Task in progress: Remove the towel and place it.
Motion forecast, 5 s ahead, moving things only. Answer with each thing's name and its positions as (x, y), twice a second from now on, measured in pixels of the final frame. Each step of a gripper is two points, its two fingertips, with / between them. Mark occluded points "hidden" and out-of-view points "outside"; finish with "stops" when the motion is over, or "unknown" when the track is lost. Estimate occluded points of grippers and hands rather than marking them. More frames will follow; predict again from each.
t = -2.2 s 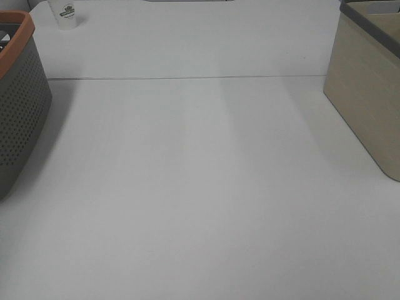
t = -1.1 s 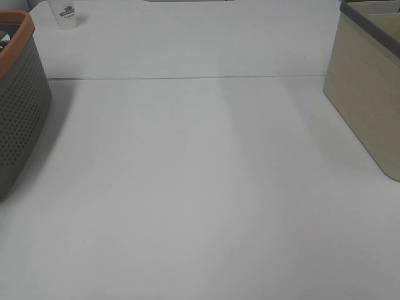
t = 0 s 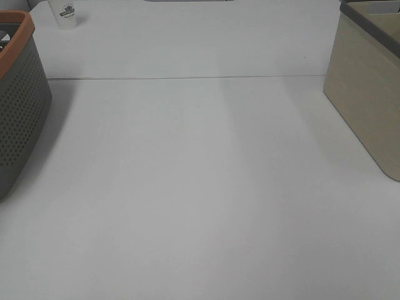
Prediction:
dark gray towel: hidden hidden hidden hidden hidden hidden hidden (138, 97) (142, 107) (146, 115) (147, 98)

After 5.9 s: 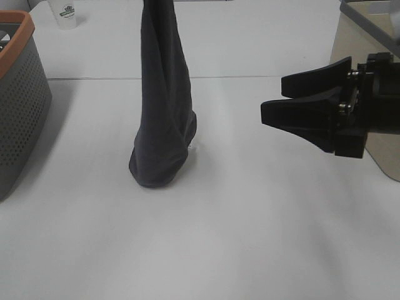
dark gray towel: (164, 102) (150, 106) (147, 107) (149, 101) (148, 93) (145, 86) (140, 81) (139, 81) (138, 80) (142, 81) (149, 78)
right gripper: (282, 86)/(262, 113) (238, 126)/(226, 161) (184, 145)/(174, 181) (180, 149)/(169, 174) (175, 135)/(166, 155) (171, 118)/(163, 133) (164, 118)/(161, 128) (160, 116)/(151, 136) (159, 110)/(149, 131) (156, 103)/(144, 124) (173, 94)/(164, 111)

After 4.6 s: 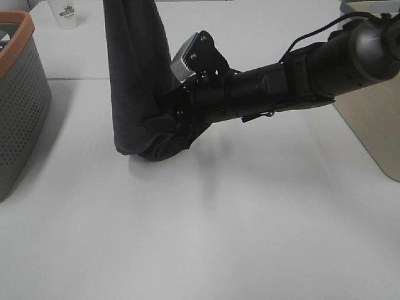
dark gray towel: (143, 81) (150, 77) (158, 73) (166, 68) (176, 56) (190, 47) (204, 39) (207, 30) (206, 49) (197, 89) (199, 125)
left gripper: outside outside outside outside outside outside outside outside (134, 8)/(136, 11) (113, 62)/(114, 67) (113, 133)/(114, 138)
right gripper: (156, 101)/(143, 123) (178, 92)/(169, 108) (200, 82)/(195, 92) (229, 61)/(227, 66) (276, 2)/(274, 7) outside outside outside (272, 34)/(271, 41) (275, 66)/(274, 72) (279, 148)/(277, 153)

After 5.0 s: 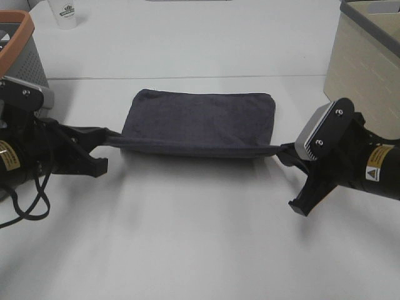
dark gray towel: (199, 125) (201, 142) (202, 155) stops
left gripper: (113, 133)/(114, 138) (91, 152)/(101, 158) (74, 148)/(110, 161) (57, 75)/(90, 85) (39, 4)/(57, 7) outside outside outside outside outside outside
right gripper: (279, 148)/(277, 153) (282, 180)/(275, 192) (308, 183)/(281, 218) (330, 135)/(302, 162) (339, 72)/(327, 86) (362, 2)/(351, 9) outside outside outside outside outside

